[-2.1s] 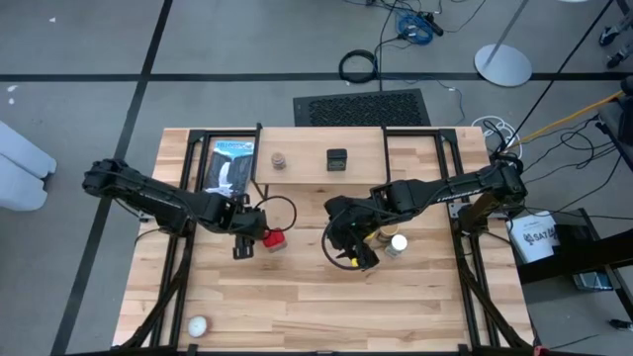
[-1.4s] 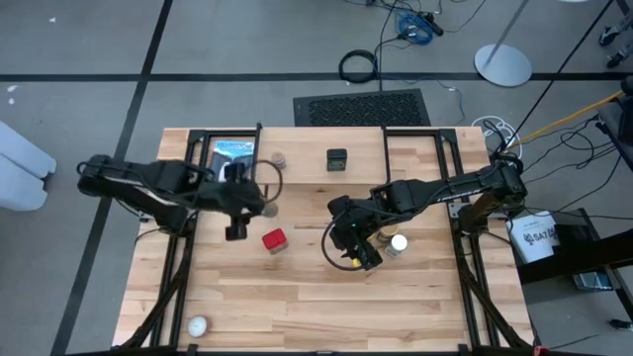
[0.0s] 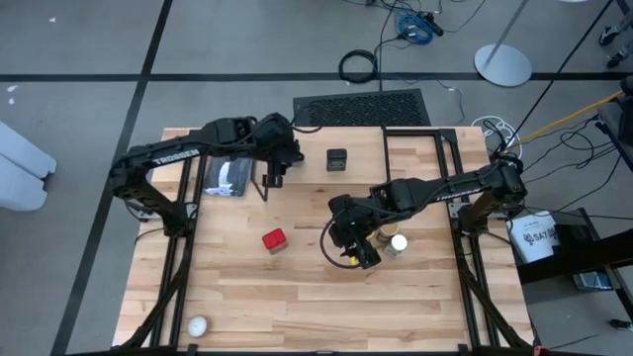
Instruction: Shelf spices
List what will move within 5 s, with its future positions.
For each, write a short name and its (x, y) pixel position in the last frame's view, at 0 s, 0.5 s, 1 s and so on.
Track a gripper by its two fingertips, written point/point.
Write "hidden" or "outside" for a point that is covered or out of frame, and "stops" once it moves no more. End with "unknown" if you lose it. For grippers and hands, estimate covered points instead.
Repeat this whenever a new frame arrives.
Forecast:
robot's right gripper: (342, 253)/(333, 236) (313, 202)/(312, 184) (304, 175)/(305, 157) (296, 170)/(298, 149) (292, 168)/(293, 149) (292, 164)/(293, 154) (292, 165)/(292, 155) (291, 167)/(291, 154) (291, 171)/(291, 154) (290, 169)/(290, 150) (290, 165)/(290, 153)

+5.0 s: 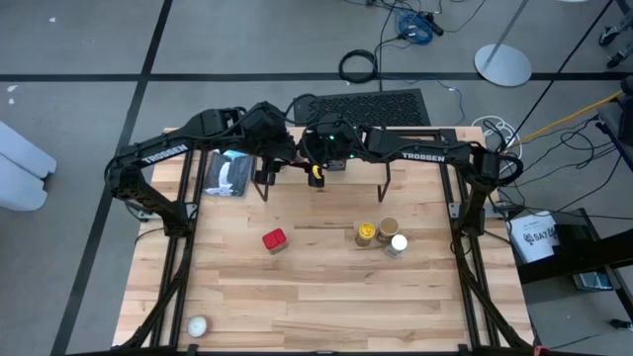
robot's left gripper: (291, 145)/(289, 161) (291, 139)/(289, 159) (287, 134)/(286, 155) (274, 119)/(275, 141) (267, 114)/(270, 137) (267, 115)/(270, 138) stops

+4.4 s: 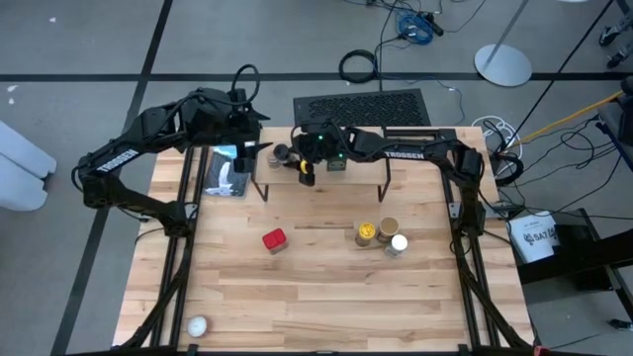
robot's left gripper: (269, 119)/(272, 142) (269, 119)/(272, 142) (269, 119)/(272, 142) (269, 119)/(272, 142) (269, 119)/(272, 142) (270, 121)/(272, 145) (270, 121)/(272, 144) (260, 133)/(263, 156) (264, 195)/(265, 216) (273, 229)/(278, 248) (273, 230)/(280, 249)
robot's right gripper: (285, 163)/(286, 153) (285, 163)/(286, 152) (285, 164)/(286, 150) (283, 161)/(285, 146) (282, 161)/(285, 146) (281, 160)/(284, 145) (279, 157)/(283, 139) (313, 158)/(314, 137) (365, 204)/(361, 183) (373, 217)/(369, 198) (380, 214)/(377, 194)

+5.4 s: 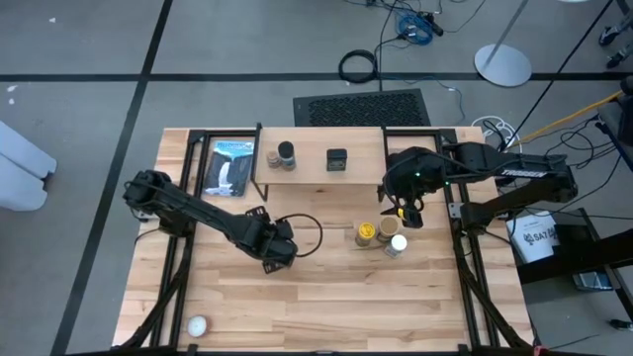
red-lidded spice container: hidden hidden hidden hidden hidden (307, 175) (313, 140) (314, 150) (312, 157) stops
robot's left gripper: (268, 226)/(276, 249) (274, 233)/(280, 255) (276, 233)/(280, 250) (275, 236)/(277, 251) (288, 224)/(287, 241) (302, 171)/(301, 190) (307, 129)/(308, 147) (310, 137)/(309, 154) (309, 145)/(308, 162) stops

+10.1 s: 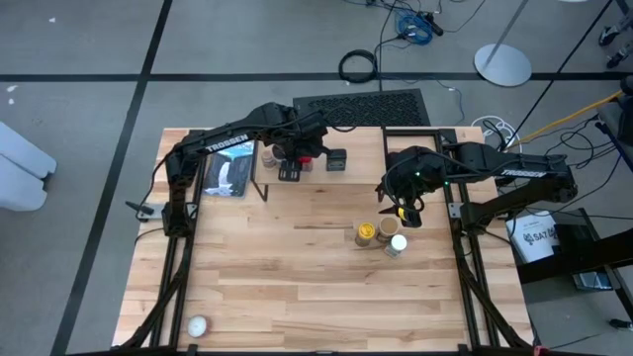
robot's left gripper: (299, 149)/(297, 165) (297, 148)/(295, 164) (297, 148)/(296, 164) (297, 148)/(296, 164) (297, 149)/(295, 165) (297, 146)/(295, 167) (301, 140)/(300, 162) (304, 124)/(304, 148) (301, 130)/(305, 157) (303, 159)/(306, 180) (307, 144)/(308, 156)
robot's right gripper: (380, 212)/(376, 192) (380, 212)/(376, 192) (380, 212)/(376, 192) (380, 212)/(376, 192) (380, 212)/(376, 192) (380, 212)/(376, 192) (380, 212)/(376, 192) (379, 212)/(375, 192) (363, 189)/(363, 168) (354, 172)/(354, 159) (358, 164)/(358, 157)

